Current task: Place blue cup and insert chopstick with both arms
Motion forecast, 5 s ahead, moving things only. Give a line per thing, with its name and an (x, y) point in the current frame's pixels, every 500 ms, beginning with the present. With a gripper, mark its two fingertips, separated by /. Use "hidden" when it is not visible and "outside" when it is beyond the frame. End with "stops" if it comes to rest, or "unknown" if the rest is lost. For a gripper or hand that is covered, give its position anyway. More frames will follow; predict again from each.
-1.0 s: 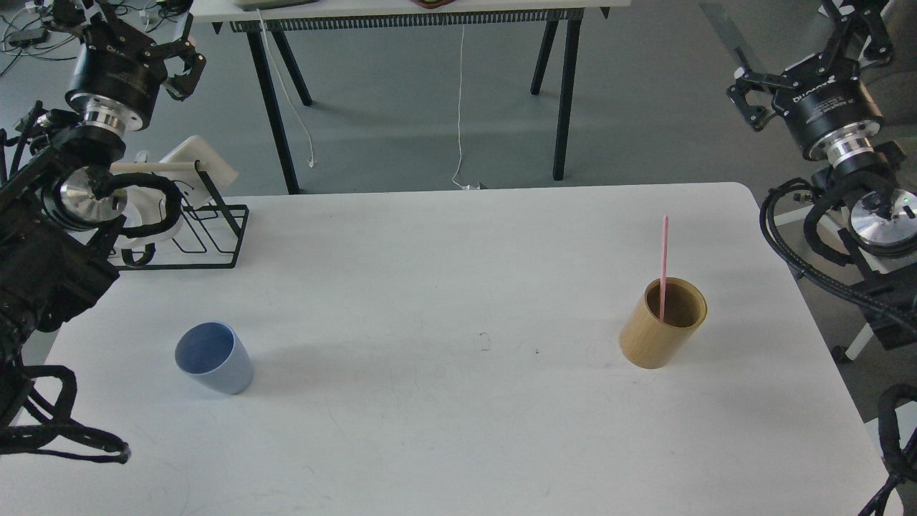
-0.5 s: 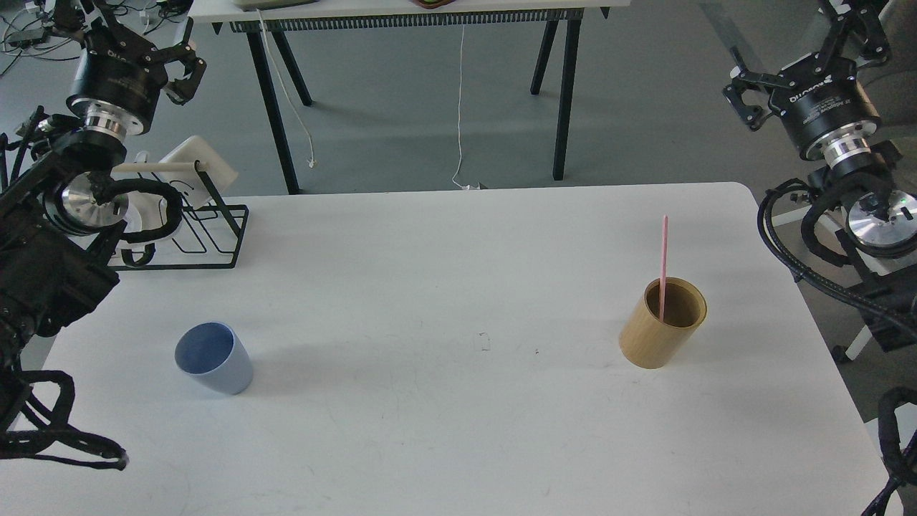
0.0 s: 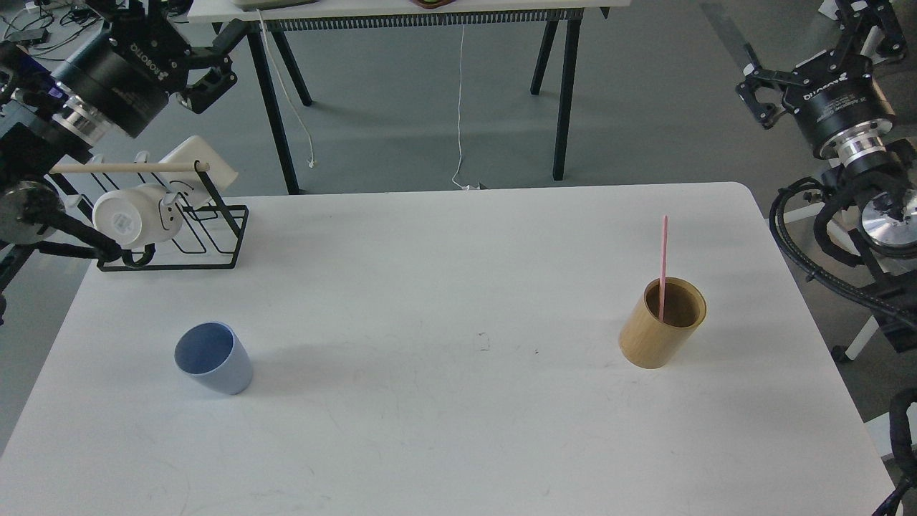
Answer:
blue cup: (213, 358) (213, 358) (214, 358) (216, 357) (233, 333) (383, 305) (495, 348) (490, 367) stops
robot's left gripper: outside/(245, 29) (255, 140)/(236, 165) (224, 311)/(187, 288) (191, 331)/(181, 324) (205, 307)/(203, 305) (387, 264)/(385, 261) (490, 319)/(487, 314) (481, 337)/(475, 328) (485, 300)/(460, 270) (382, 46)/(384, 100) (82, 6)/(161, 53)
robot's right gripper: outside/(750, 39) outside/(765, 47) outside/(787, 46) outside/(786, 50) outside/(787, 49) outside/(815, 33) outside/(857, 22) outside/(856, 25) outside/(857, 28) (833, 15)/(800, 89) (737, 94)/(773, 118)

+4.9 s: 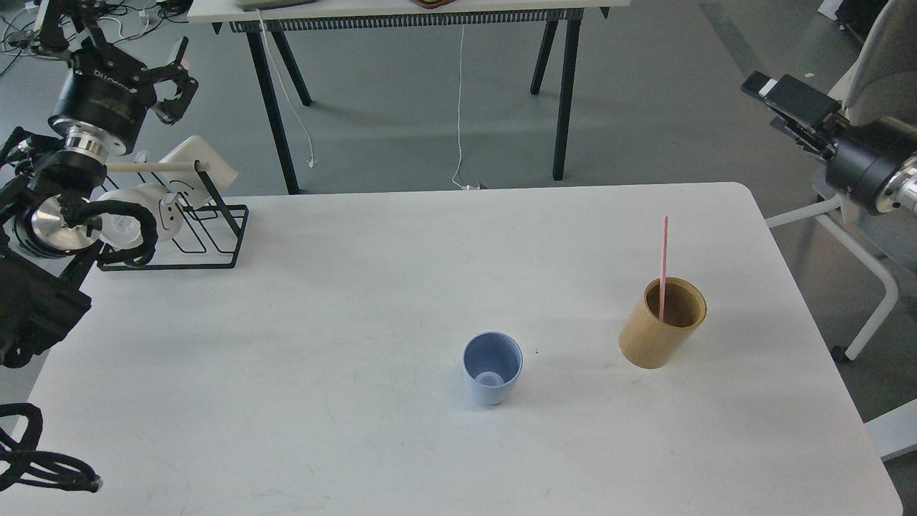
pink chopstick: (663, 282) (663, 282) (663, 282) (668, 282) (661, 280) (695, 180) (595, 176) (511, 241) (501, 290) (494, 318) (493, 322)
robot's left gripper: outside/(188, 44) (78, 25)/(157, 66) (80, 25)/(158, 66) (76, 24)/(155, 65) (74, 23)/(153, 65) (65, 21)/(145, 63) (55, 18)/(136, 60) (37, 14)/(121, 57) (33, 13)/(118, 56) stops
robot's right gripper: (747, 80)/(773, 115) (677, 210)/(713, 208) (664, 262)/(678, 259) (659, 257)/(671, 254) (655, 245)/(655, 245) (700, 183)/(700, 183) (589, 97)/(589, 97) (499, 210)/(499, 210) (495, 245)/(496, 244) (488, 266)/(501, 261) (514, 137)/(552, 146)

